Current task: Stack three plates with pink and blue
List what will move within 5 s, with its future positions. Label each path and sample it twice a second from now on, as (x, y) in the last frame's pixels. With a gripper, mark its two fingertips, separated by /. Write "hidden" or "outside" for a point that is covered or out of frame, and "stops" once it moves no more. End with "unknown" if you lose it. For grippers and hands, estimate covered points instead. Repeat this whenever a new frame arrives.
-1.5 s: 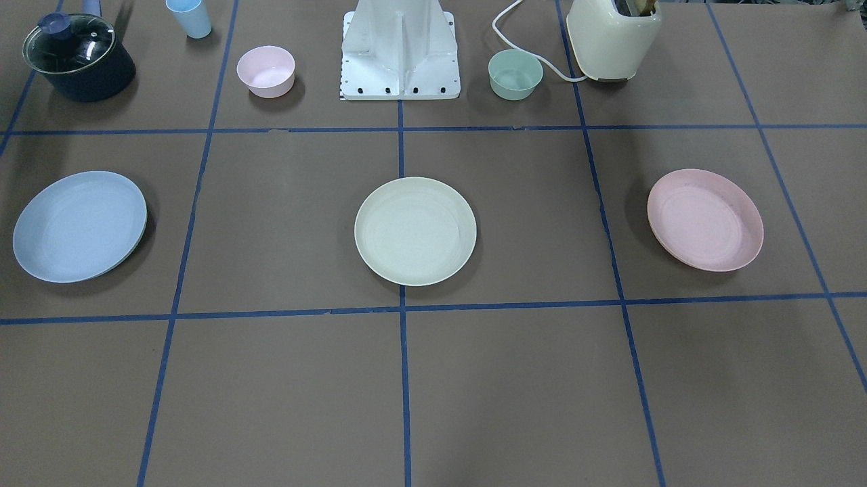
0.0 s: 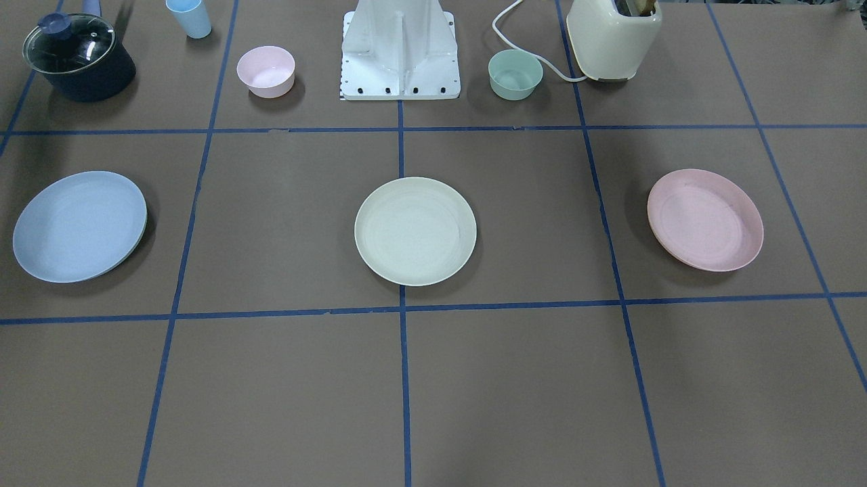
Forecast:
pink plate: (704, 219) (704, 219) (704, 219) (702, 218) (693, 212) (683, 207) (663, 202) (571, 206) (479, 210) (433, 217) (417, 227)
robot's left gripper: outside outside (834, 243)/(782, 223) (803, 236)/(757, 222) (778, 232)/(735, 219) (749, 230)/(742, 228) (733, 219)/(730, 218) (700, 222)/(698, 221) (549, 223)/(547, 222) (478, 239)/(476, 238) (472, 242)/(470, 241)

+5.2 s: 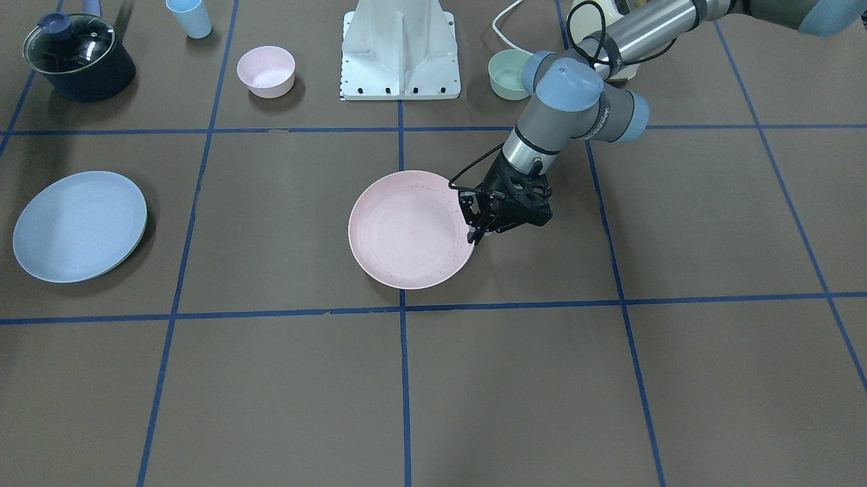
blue plate: (80, 226) (80, 226) (80, 226) (80, 226) (80, 226) (81, 223) (82, 216) (84, 210) (146, 212) (230, 218) (300, 222)
robot's left gripper: (473, 242)/(471, 241) (475, 240)/(473, 240) (484, 242)/(465, 237) (546, 232)/(502, 210) (687, 247)/(637, 217) (755, 249)/(701, 218) stops
robot's right gripper: outside outside outside outside outside (35, 214)/outside (38, 218)/(4, 223) (31, 224)/(27, 224) (65, 230)/(63, 230) (153, 236)/(151, 237) (256, 225)/(254, 225)

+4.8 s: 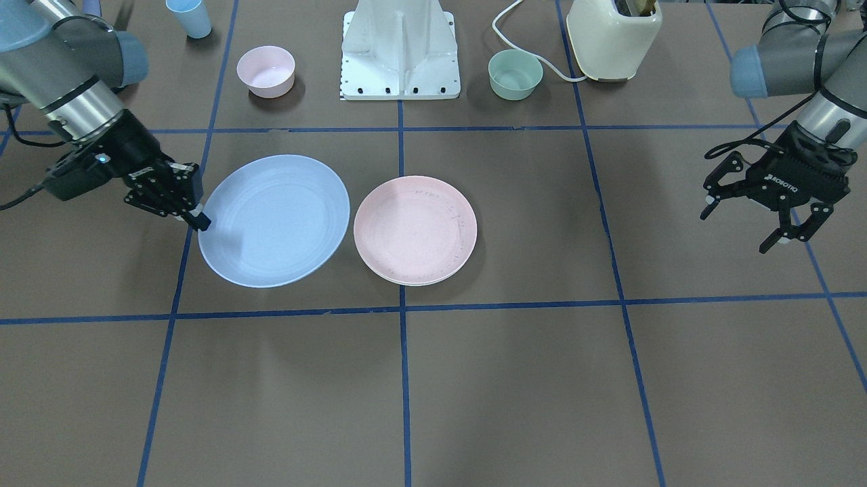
blue plate: (274, 221) (327, 223) (381, 226) (410, 228) stops
robot's left gripper: (759, 249)/(705, 219) (759, 250)/(705, 219) (758, 250)/(704, 220) (757, 250)/(703, 220) (756, 253)/(703, 223) (757, 252)/(704, 223) (775, 248)/(720, 219) (815, 239)/(757, 215) (851, 232)/(792, 213) outside/(849, 198) outside
robot's right gripper: (205, 231)/(203, 231) (303, 216)/(301, 216) (341, 214)/(339, 213) (355, 221)/(353, 220) (365, 222)/(346, 220) (362, 229)/(314, 225) (257, 263)/(197, 263) (53, 266)/outside outside outside outside

